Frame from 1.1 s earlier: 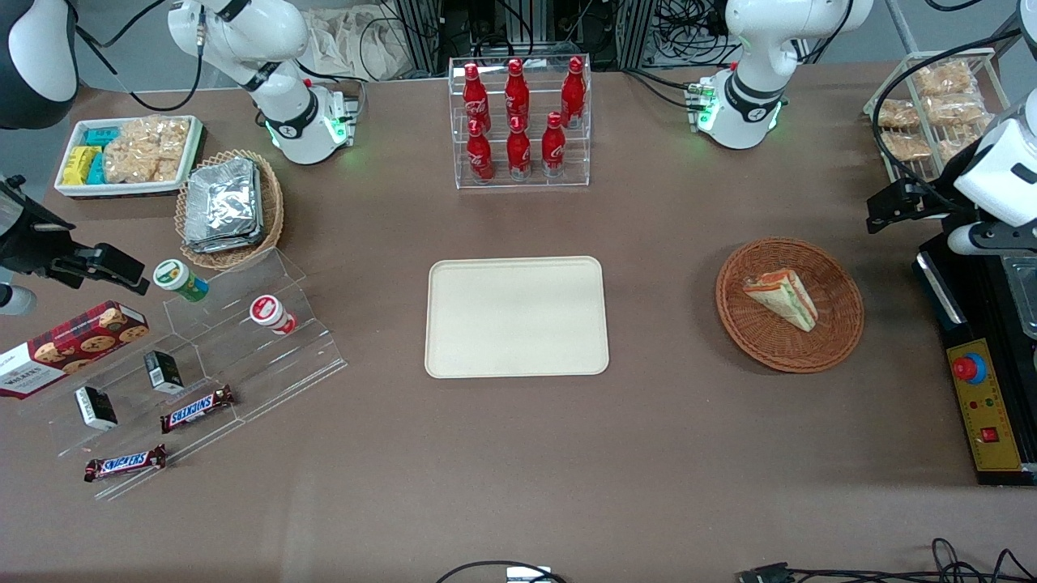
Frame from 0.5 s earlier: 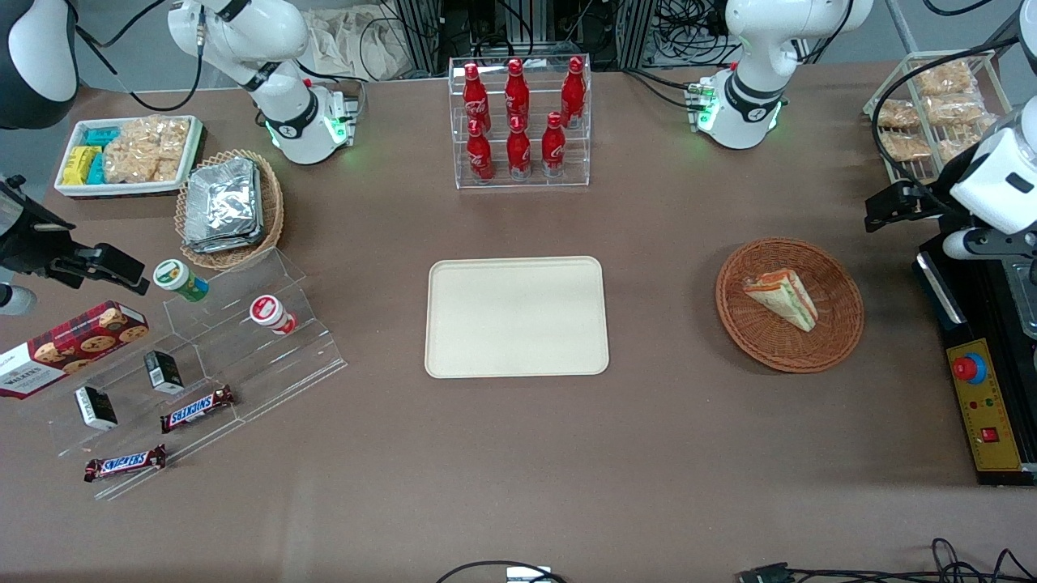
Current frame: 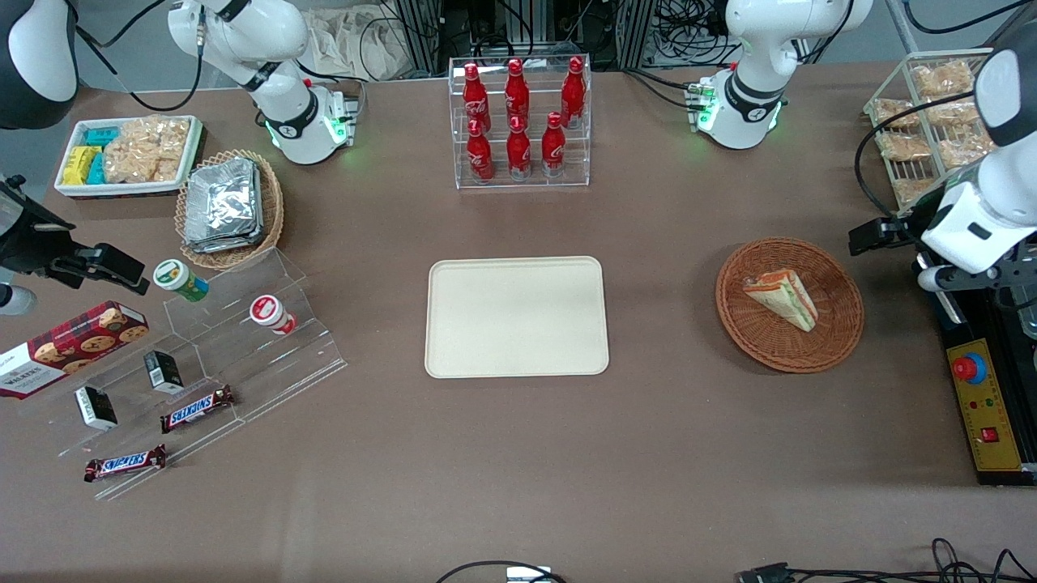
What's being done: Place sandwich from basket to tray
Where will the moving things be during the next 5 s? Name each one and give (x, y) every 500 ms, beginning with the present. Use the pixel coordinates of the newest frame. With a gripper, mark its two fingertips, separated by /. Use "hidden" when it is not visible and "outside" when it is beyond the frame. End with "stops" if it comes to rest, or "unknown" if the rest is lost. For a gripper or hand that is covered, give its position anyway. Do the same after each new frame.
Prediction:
wrapped triangular sandwich: (784, 298) (784, 298) (784, 298) (784, 298) (784, 298) (784, 298) (790, 303) (803, 307) (780, 309) (700, 304) (634, 303)
gripper: (854, 249)/(915, 244) (819, 269)/(868, 255) (802, 285)/(842, 264) (784, 299)/(818, 275) (772, 297)/(804, 274) (767, 295)/(795, 275) (776, 294)/(787, 286) (797, 293)/(806, 288) (768, 292)/(779, 288) (688, 279)/(699, 278) (625, 278)/(634, 279)

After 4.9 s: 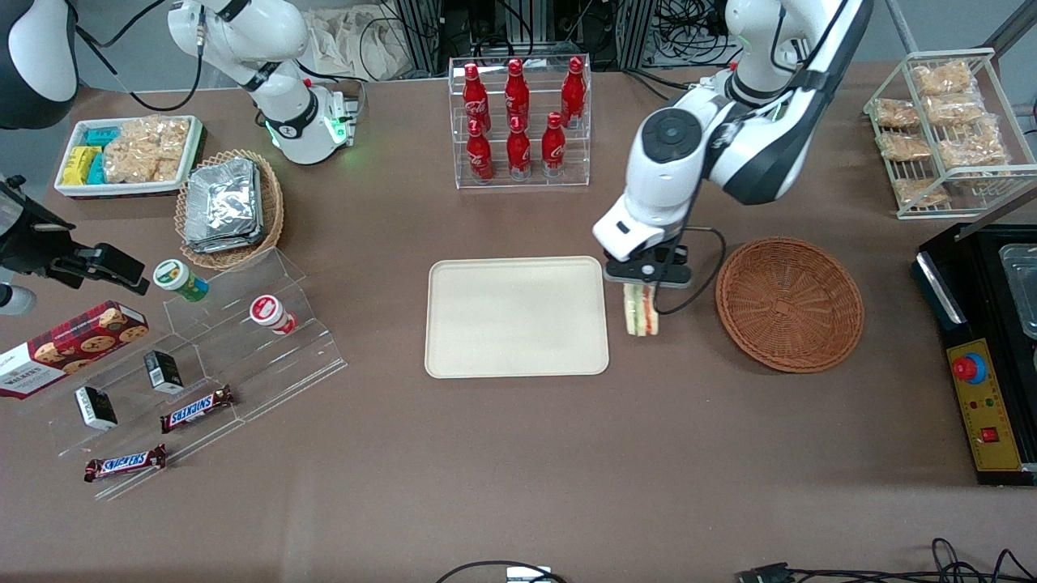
wrapped triangular sandwich: (640, 303) (582, 308) (567, 305) (564, 300) stops
gripper: (632, 277)/(643, 278) (577, 286)/(585, 287) (561, 285)/(569, 286) (561, 281)/(569, 282) (553, 279)/(579, 282) (551, 302)/(596, 301) (609, 334)/(659, 323) (706, 352)/(758, 331) (760, 327)/(818, 310) (834, 268)/(901, 261) (881, 227)/(951, 226)

